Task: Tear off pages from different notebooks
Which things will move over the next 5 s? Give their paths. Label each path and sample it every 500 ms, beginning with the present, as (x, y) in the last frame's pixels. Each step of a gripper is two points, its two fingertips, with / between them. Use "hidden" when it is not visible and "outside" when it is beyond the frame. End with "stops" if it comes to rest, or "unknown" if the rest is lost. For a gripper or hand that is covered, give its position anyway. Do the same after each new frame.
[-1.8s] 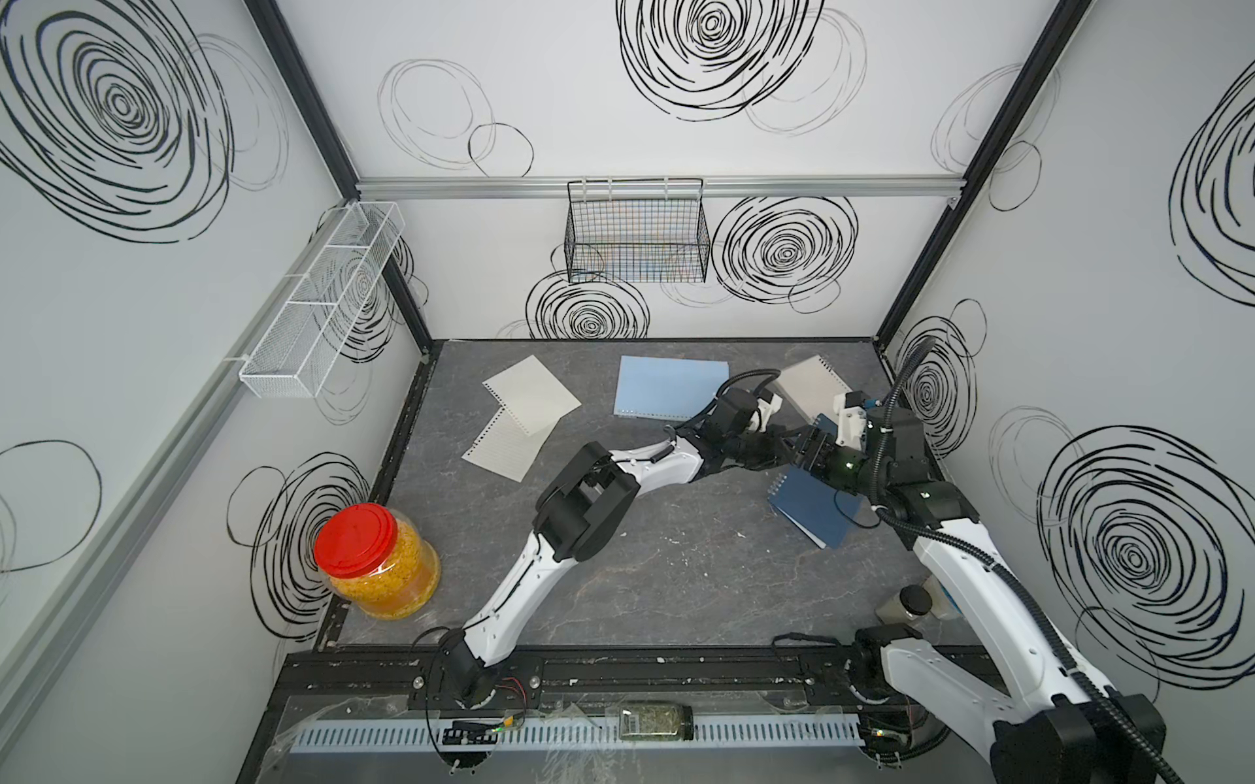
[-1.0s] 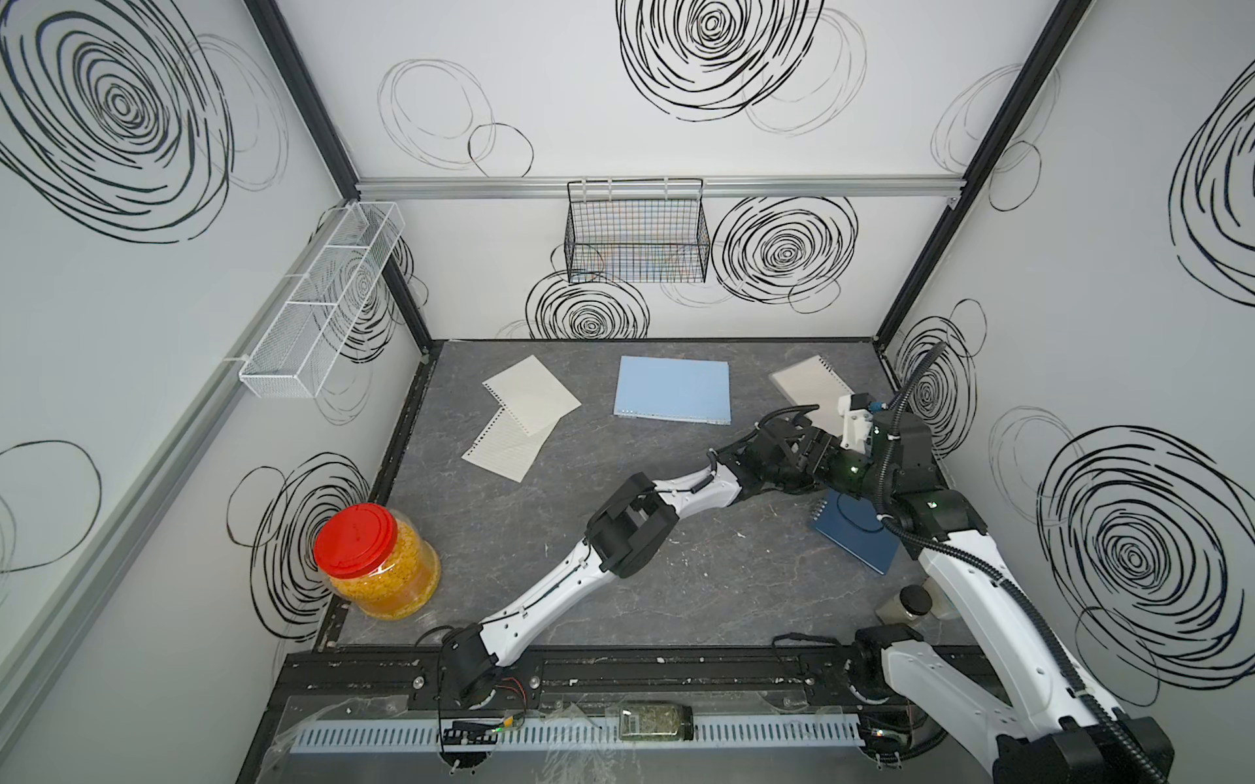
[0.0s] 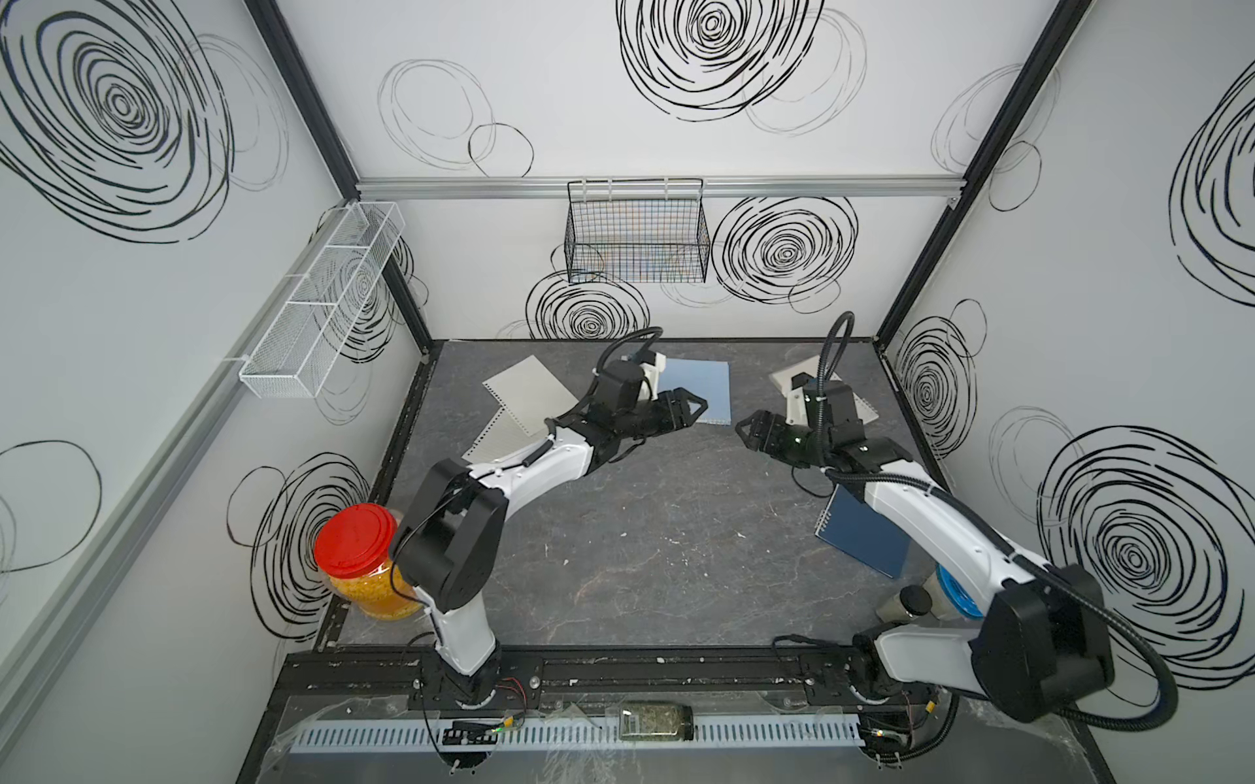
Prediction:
light blue spiral notebook: (673, 390) (673, 390) (673, 392) (675, 399) (678, 404) (682, 407) (684, 408) (684, 408) (684, 408) (675, 414) (667, 421)
robot's left gripper: (687, 413)/(709, 406) (615, 473)/(639, 465) (589, 474)/(615, 466) (588, 482)/(614, 473) (595, 481)/(621, 473) (620, 456)/(646, 449) (654, 442)/(677, 432) (650, 439)/(674, 429) (646, 438)/(669, 428) (628, 437)/(652, 426) (626, 436)/(650, 427)
robot's right gripper: (737, 427)/(766, 439) (703, 383)/(731, 387) (700, 409)/(725, 409) (697, 445)/(717, 445) (659, 494)/(682, 494) (708, 397)/(734, 401) (714, 393)/(741, 396) (712, 379)/(735, 382) (710, 381)/(726, 385) (716, 407)/(726, 411) (709, 441)/(714, 443)

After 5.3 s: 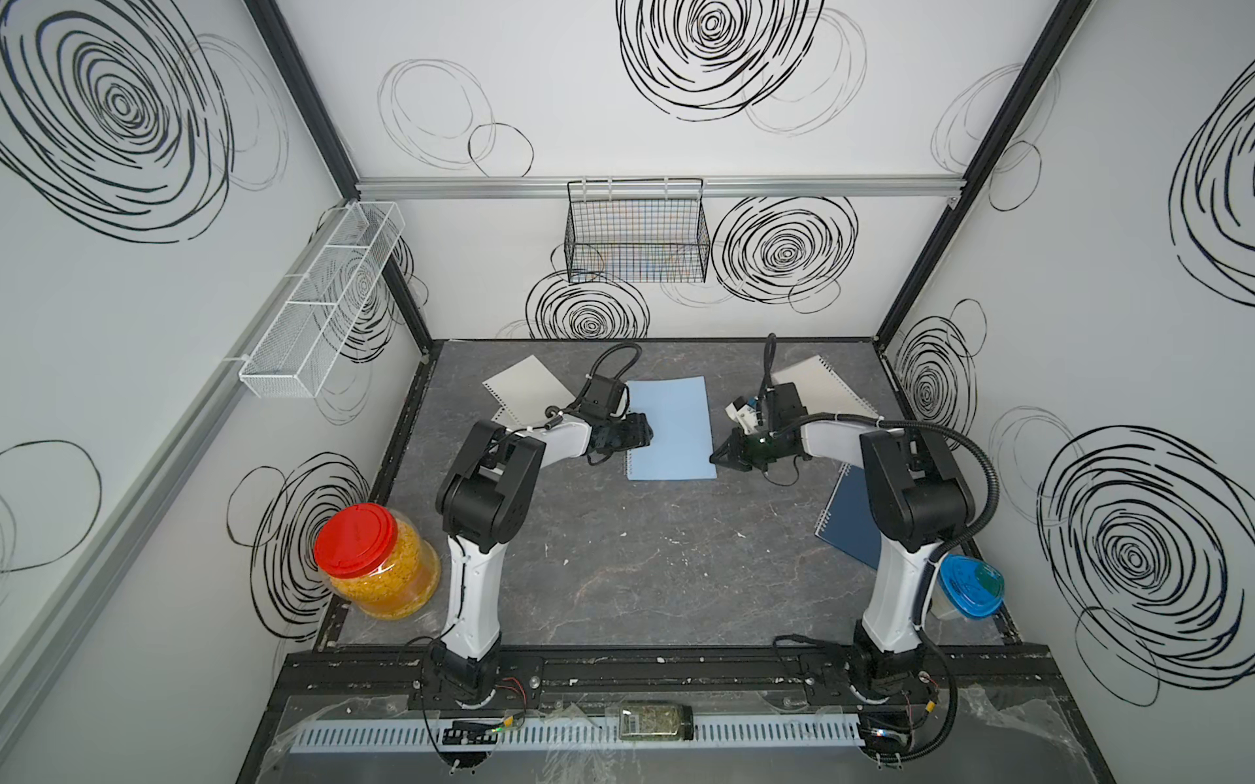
light blue spiral notebook: (669, 429) (688, 473) (681, 470) (669, 448) stops
robot's left gripper: (629, 440)/(654, 435) (656, 459)/(681, 462) (628, 412)/(658, 416) (580, 451)/(613, 452) (589, 478)/(622, 480) (628, 464)/(664, 477) (665, 477)/(696, 502) (674, 499)/(702, 527) (680, 496)/(698, 513) (686, 498)/(692, 503) (689, 500)/(690, 500)
robot's right gripper: (710, 460)/(711, 460) (691, 533)/(705, 535) (665, 474)/(688, 476) (640, 397)/(666, 396) (694, 423)/(724, 426) (727, 466)/(757, 471) (723, 514)/(753, 520) (761, 505)/(790, 517) (755, 511)/(785, 524) (745, 502)/(774, 514) (741, 492)/(768, 503)

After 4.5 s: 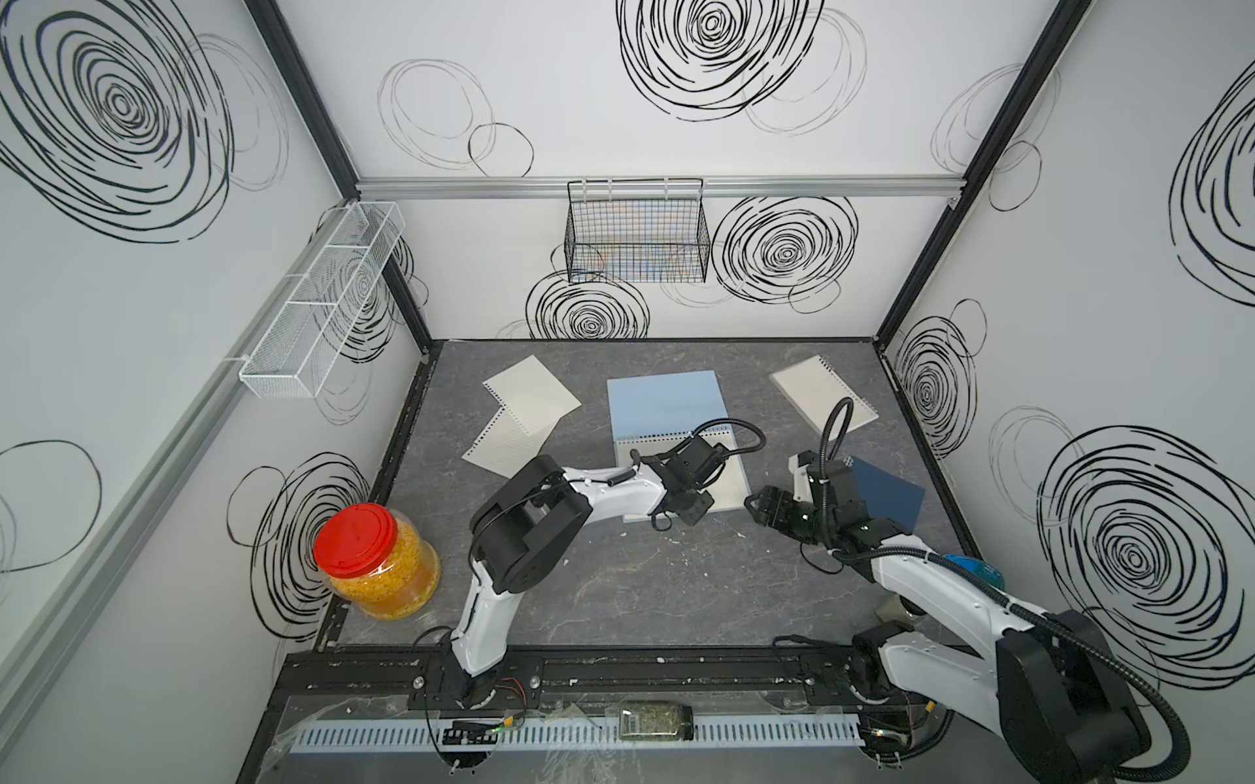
robot's left gripper: (686, 498)/(692, 503) (689, 500)/(690, 500) (677, 514)/(684, 524) (681, 483)/(710, 521) (690, 496)/(720, 532) (688, 498)/(707, 520) (695, 510)/(700, 516) stops
robot's right gripper: (745, 502)/(774, 514) (741, 492)/(768, 503) (757, 477)/(784, 490) (756, 504)/(782, 518) (740, 511)/(764, 524) (733, 515)/(757, 528) (732, 515)/(755, 528) (726, 513)/(745, 524) stops

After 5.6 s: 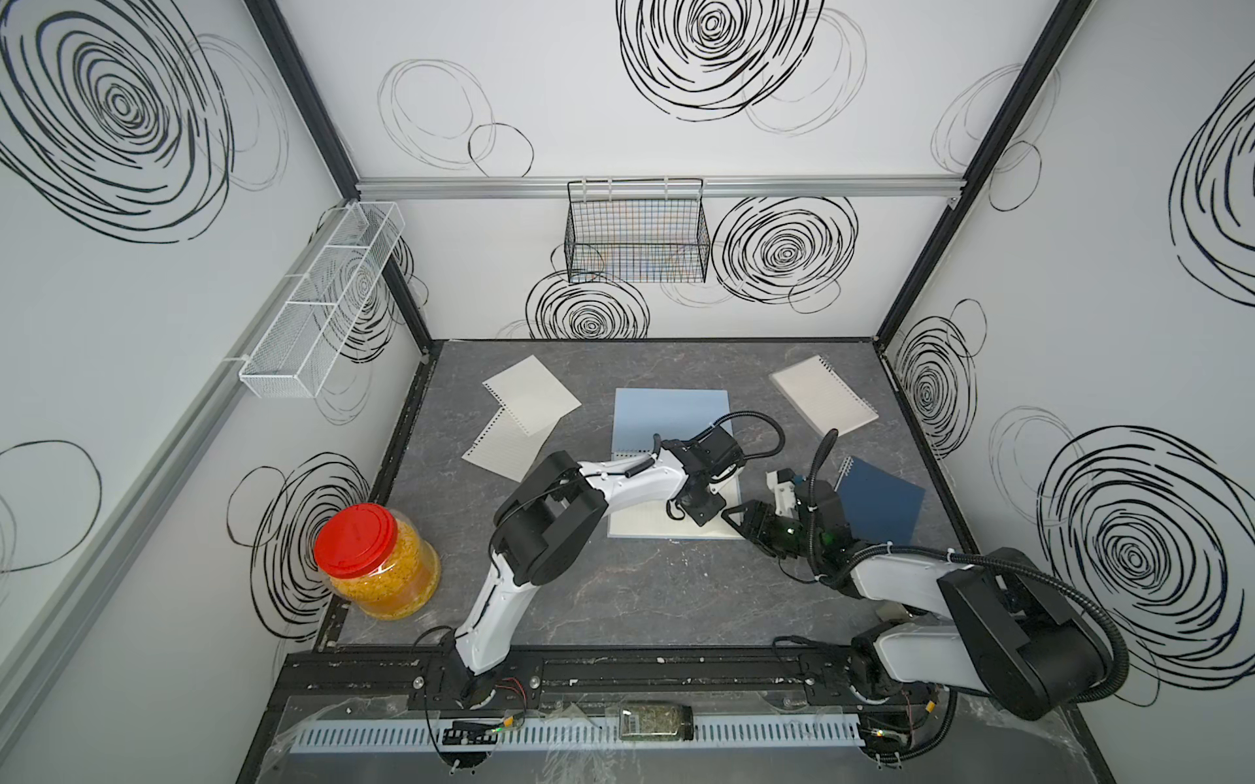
robot's left gripper: (697, 512)/(697, 512) (697, 511)/(698, 512) (699, 506)/(699, 506) (678, 469)/(696, 486) (691, 499)/(705, 523) (699, 487)/(710, 509) (698, 489)/(705, 503) (704, 488)/(710, 502) (714, 490)/(720, 503) (719, 496)/(720, 498) (708, 465)/(708, 466)
robot's right gripper: (722, 515)/(737, 527) (723, 518)/(733, 526) (726, 514)/(727, 515) (726, 506)/(727, 506) (729, 494)/(730, 495) (729, 494)/(730, 495) (728, 491)/(735, 497) (742, 481)/(752, 490) (751, 488)/(761, 498) (749, 497)/(760, 506) (727, 501)/(735, 506)

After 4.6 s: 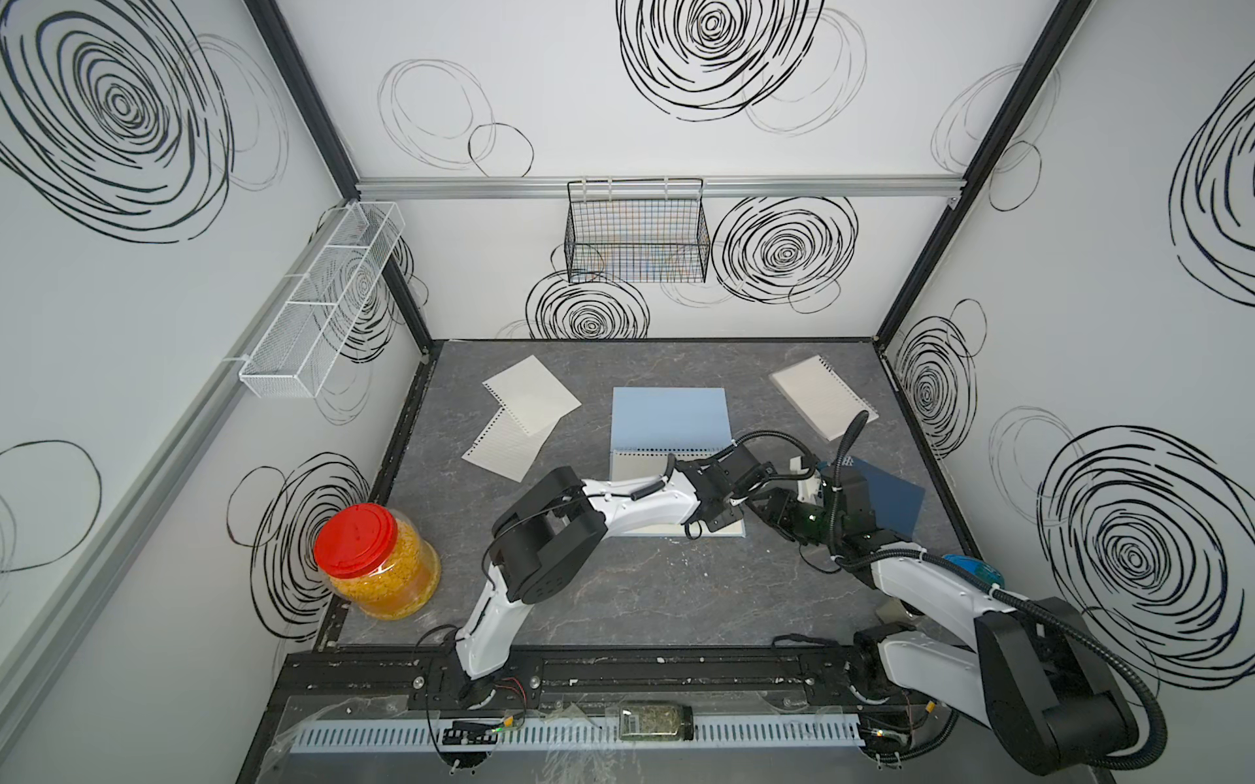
light blue spiral notebook: (675, 463) (675, 463) (675, 463) (655, 488) (636, 514) (641, 513) (652, 501) (669, 500) (661, 514) stops
cream notebook page: (677, 488) (669, 472) (665, 466) (639, 474) (614, 485) (615, 483) (626, 468) (649, 459) (643, 476) (647, 484) (650, 473)
robot's left gripper: (720, 495)/(720, 496) (704, 458)/(704, 459) (696, 452)/(697, 453) (629, 439)/(630, 439) (639, 438)/(640, 438) (642, 440)/(642, 440) (658, 421)/(658, 421) (682, 426)/(682, 427) (681, 446)/(682, 447) stops
robot's right gripper: (745, 501)/(756, 510) (723, 499)/(730, 503) (716, 501)/(718, 502) (709, 501)/(710, 501) (705, 500)/(708, 501) (690, 483)/(700, 484) (703, 482)/(717, 484) (720, 508)/(734, 512) (711, 518)/(722, 521) (705, 518)/(713, 519) (703, 515)/(711, 516)

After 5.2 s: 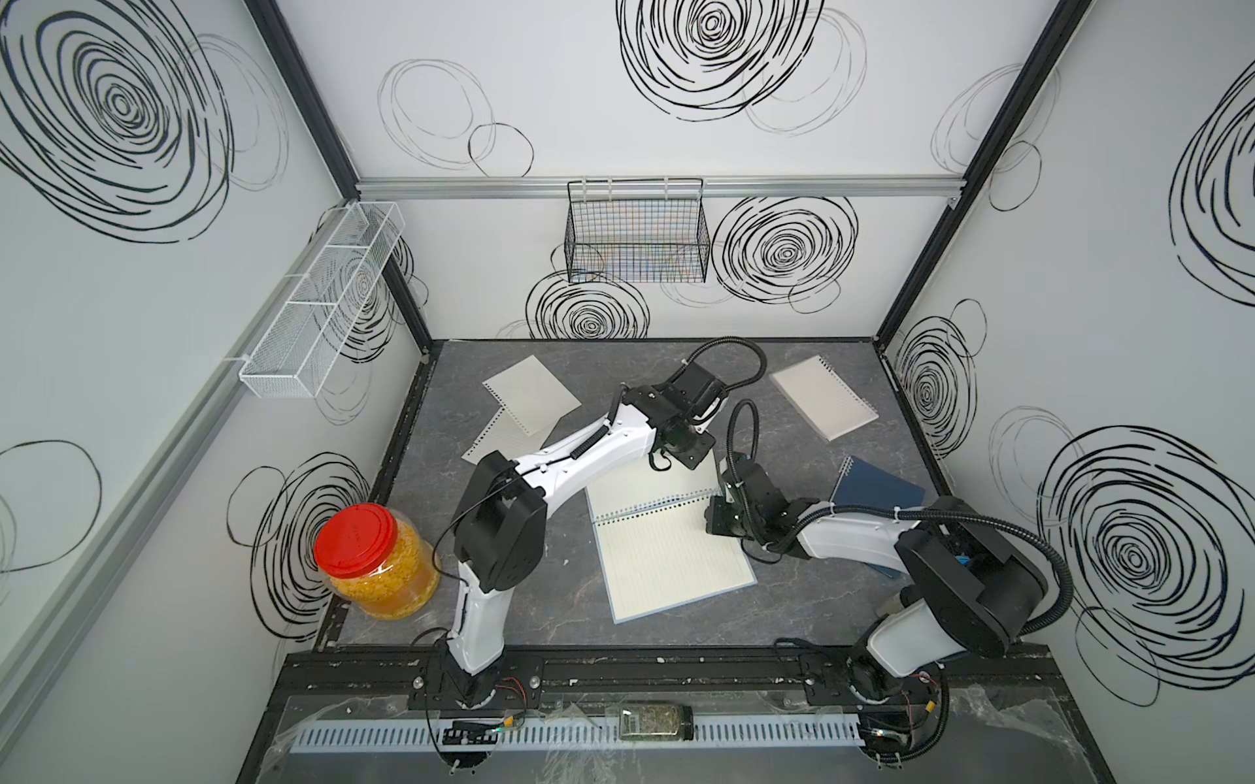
light blue spiral notebook: (659, 512) (654, 511) (652, 511) (646, 507) (640, 503) (631, 512) (647, 510) (662, 509) (670, 503) (680, 500) (686, 498)
cream notebook page: (651, 468) (654, 467) (658, 466) (652, 462) (637, 456) (594, 455) (618, 458) (642, 461) (636, 452) (573, 419) (535, 400)
robot's left gripper: (691, 444)/(691, 444) (701, 454)/(701, 455) (701, 455)/(702, 455) (694, 449)/(695, 450) (655, 433)/(656, 434) (615, 415)/(616, 415) (622, 412)/(623, 412) (685, 424)/(686, 424) (688, 423)/(689, 424) (560, 351)/(560, 352) (565, 334)/(566, 335)
robot's right gripper: (705, 515)/(709, 516) (694, 529)/(698, 531) (694, 542)/(698, 541) (672, 541)/(676, 540) (672, 538)/(674, 538) (673, 538)/(675, 538) (688, 536)/(689, 536) (719, 539)/(728, 540) (696, 531)/(700, 531) (687, 531)/(688, 531) (682, 531)/(684, 531)

